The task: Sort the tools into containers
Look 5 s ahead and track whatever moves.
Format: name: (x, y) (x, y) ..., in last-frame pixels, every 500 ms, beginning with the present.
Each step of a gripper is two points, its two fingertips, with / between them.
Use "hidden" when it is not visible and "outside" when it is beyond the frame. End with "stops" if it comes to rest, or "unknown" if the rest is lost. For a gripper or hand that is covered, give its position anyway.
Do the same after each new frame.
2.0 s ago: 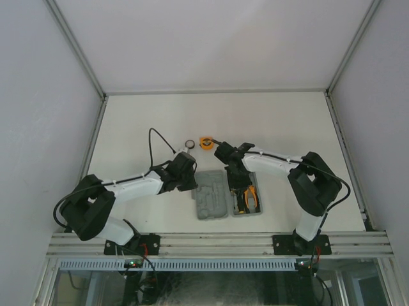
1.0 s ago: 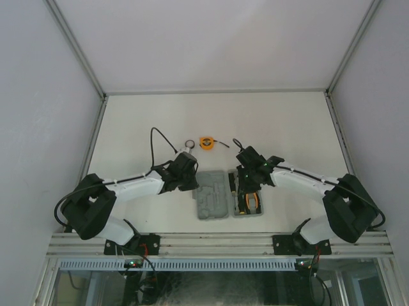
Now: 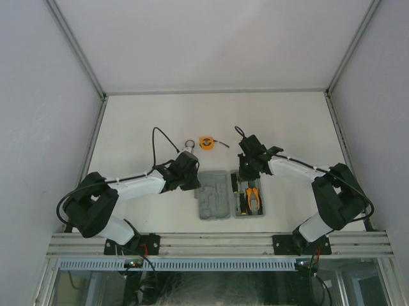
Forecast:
grey tool case: (230, 194) (227, 192) (223, 190) (221, 190) (220, 189) (222, 189) stops
robot's left gripper: (200, 186)/(200, 186) (200, 186)/(200, 186) (195, 178)/(195, 178) (186, 176)/(191, 176) (192, 172)/(197, 173) (207, 178)/(212, 179) (225, 186)/(229, 188) (231, 193)/(234, 195) (231, 197)/(234, 199) (233, 197)/(236, 198) (234, 195)/(237, 196)
robot's right gripper: (240, 180)/(240, 180) (241, 177)/(241, 177) (244, 174)/(245, 174) (246, 169)/(247, 169) (245, 171)/(246, 171) (252, 178)/(253, 178) (254, 180)/(255, 180) (255, 179)/(256, 179) stops

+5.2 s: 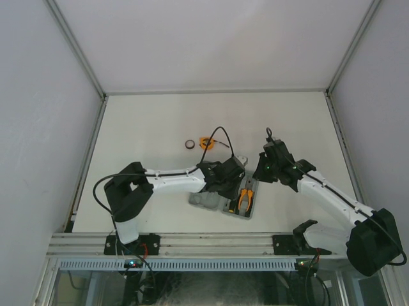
robot's right gripper: (254, 176)/(255, 177) (249, 175)/(250, 176) (242, 174)/(242, 174) (241, 175)/(242, 175) (243, 175)/(244, 175) (242, 177)/(243, 177) (241, 177)/(242, 177) (240, 177)/(240, 177) stops

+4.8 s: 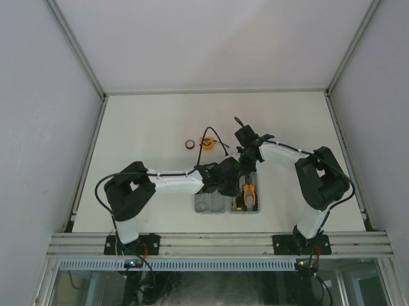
robot's left gripper: (237, 197)/(237, 197) (236, 195)/(237, 195) (234, 195)/(235, 195) (239, 195)/(240, 195) (240, 195)/(240, 195) (228, 196)/(231, 197) (224, 186)/(228, 187) (200, 167)/(206, 168) (190, 169)/(200, 170) (192, 171)/(200, 171) (196, 168)/(197, 168)
robot's right gripper: (238, 178)/(238, 178) (236, 178)/(236, 178) (235, 176)/(235, 176) (239, 176)/(239, 176) (240, 175)/(240, 175) (242, 178)/(242, 178) (244, 174)/(245, 175) (254, 178)/(260, 179) (255, 193)/(263, 195) (253, 193)/(259, 195) (254, 192)/(257, 193)

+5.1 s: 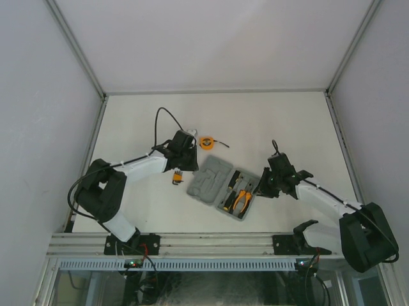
robot's left gripper: (196, 168)/(197, 168) (196, 175)/(196, 175) (194, 184)/(198, 184) (187, 174)/(193, 174) (175, 171)/(181, 170) (172, 172)/(178, 171) (164, 175)/(171, 174) (165, 179)/(173, 177) (164, 181)/(173, 179) (164, 176)/(175, 174) (170, 179)/(180, 178)
robot's right gripper: (255, 192)/(257, 193) (257, 183)/(259, 183) (262, 173)/(269, 176) (249, 179)/(253, 179) (243, 190)/(246, 190) (241, 192)/(243, 192) (250, 179)/(253, 179) (251, 182)/(254, 183) (252, 179)/(257, 180) (254, 177)/(263, 178) (254, 179)/(262, 180)

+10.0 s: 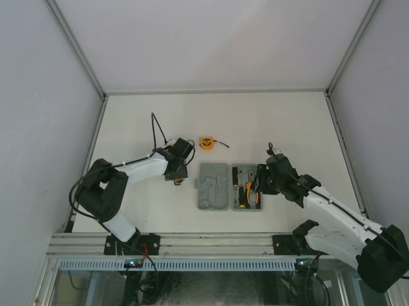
hex key set in orange holder: (178, 178) (179, 178) (176, 183) (193, 186) (215, 188) (223, 190) (221, 196) (220, 197) stops
robot's left gripper: (174, 179)/(183, 178) (176, 178)/(183, 177) (172, 183)/(178, 182) (192, 180)/(199, 180) (214, 187)/(221, 187) (220, 189)/(227, 188) (219, 194)/(225, 194) (217, 196)/(224, 195) (214, 195)/(223, 195) (209, 186)/(219, 186) (180, 155)/(190, 153)

